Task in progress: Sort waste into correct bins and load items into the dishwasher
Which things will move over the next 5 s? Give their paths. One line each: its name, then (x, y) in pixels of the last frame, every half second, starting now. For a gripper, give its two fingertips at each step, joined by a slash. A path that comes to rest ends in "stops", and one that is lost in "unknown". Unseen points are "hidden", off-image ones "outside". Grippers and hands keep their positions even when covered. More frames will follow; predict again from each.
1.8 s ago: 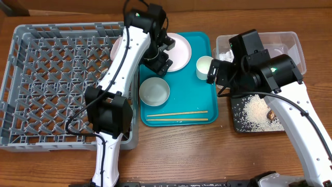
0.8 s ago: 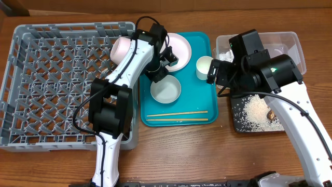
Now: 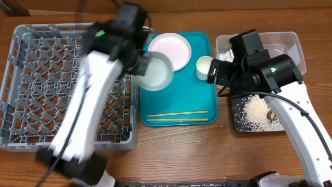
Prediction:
grey bowl: (154, 71) hidden (95, 53) (94, 58) (101, 62) (99, 61) (96, 60) (91, 54) (100, 60) (102, 66) (102, 67)
robot's left gripper: (130, 67)/(130, 67) (90, 58)/(90, 58) (87, 63)/(88, 63) (84, 65)/(85, 65) (96, 69)/(96, 69) (97, 66)/(97, 66) (92, 63)/(92, 63) (83, 60)/(83, 60) (94, 61)/(94, 61) (95, 66)/(95, 66) (91, 70)/(91, 70)

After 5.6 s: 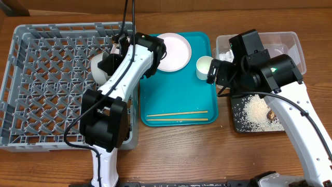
grey bowl: (103, 68) (108, 68) (114, 68) (117, 69) stops
robot's left gripper: (100, 67)/(100, 67) (101, 66)/(101, 66) (101, 73)/(115, 74) (97, 66)/(118, 71) (105, 67)/(128, 69) (114, 70)/(138, 70) (109, 64)/(134, 64) (111, 65)/(133, 64) (112, 65)/(133, 64) (112, 65)/(133, 63) (118, 62)/(137, 62)

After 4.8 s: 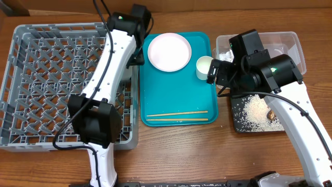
robot's left gripper: (114, 64)/(132, 63) (118, 59)/(136, 60) (117, 54)/(134, 56) (133, 57)/(150, 59) (133, 68)/(148, 71) (129, 74)/(144, 78) (127, 78)/(141, 83) (131, 80)/(145, 85) (132, 65)/(150, 70) (97, 57)/(126, 51) (100, 62)/(124, 54)

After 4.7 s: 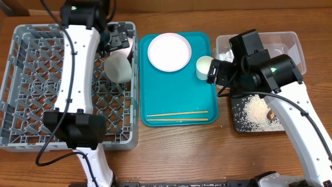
pink plate: (170, 52) (170, 52) (170, 52) (170, 52) (170, 52) (170, 52) (170, 52) (170, 53) (173, 58) (176, 63) (179, 61)
white paper cup: (205, 68) (205, 68) (205, 68) (205, 68) (205, 68) (205, 68) (205, 68) (205, 68) (205, 68) (205, 68) (201, 99)
robot's left gripper: (94, 55)/(121, 46) (108, 65)/(130, 58) (108, 57)/(131, 50) (109, 55)/(131, 48) (124, 47)/(150, 44) (156, 50)/(174, 50) (156, 68)/(170, 62) (158, 71)/(169, 65) (160, 73)/(166, 70) (159, 79)/(161, 78) (159, 76)/(159, 76)

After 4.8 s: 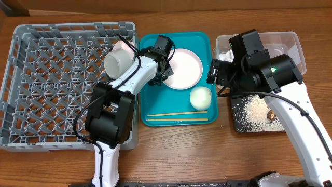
pink plate: (182, 69) (174, 48) (159, 29) (122, 32) (85, 36) (74, 34) (78, 39) (83, 43) (87, 47) (90, 50) (91, 49)
white paper cup: (201, 98) (202, 100) (203, 98) (200, 101) (198, 104) (199, 103) (200, 102) (199, 103) stops
robot's left gripper: (160, 77)/(160, 77) (153, 63)/(153, 63) (130, 26)/(130, 26) (84, 20)/(84, 20) (43, 16)/(43, 16) (53, 16)/(53, 16) (58, 22)/(58, 22) (66, 30)/(66, 30) (66, 30)/(78, 35) (59, 26)/(87, 33) (114, 25)/(142, 24)

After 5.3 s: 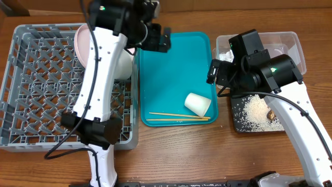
robot's left gripper: (143, 44)/(169, 46) (142, 53)/(167, 54) (137, 52)/(163, 52) (132, 49)/(157, 49) stops
robot's right gripper: (209, 75)/(237, 83) (208, 71)/(235, 79) (214, 86)/(237, 92) (209, 105)/(218, 108) (208, 111)/(215, 115) (204, 109)/(211, 114) (201, 111)/(205, 115) (200, 108)/(205, 111) (200, 104)/(206, 108) (204, 95)/(212, 101) (203, 92)/(205, 94)

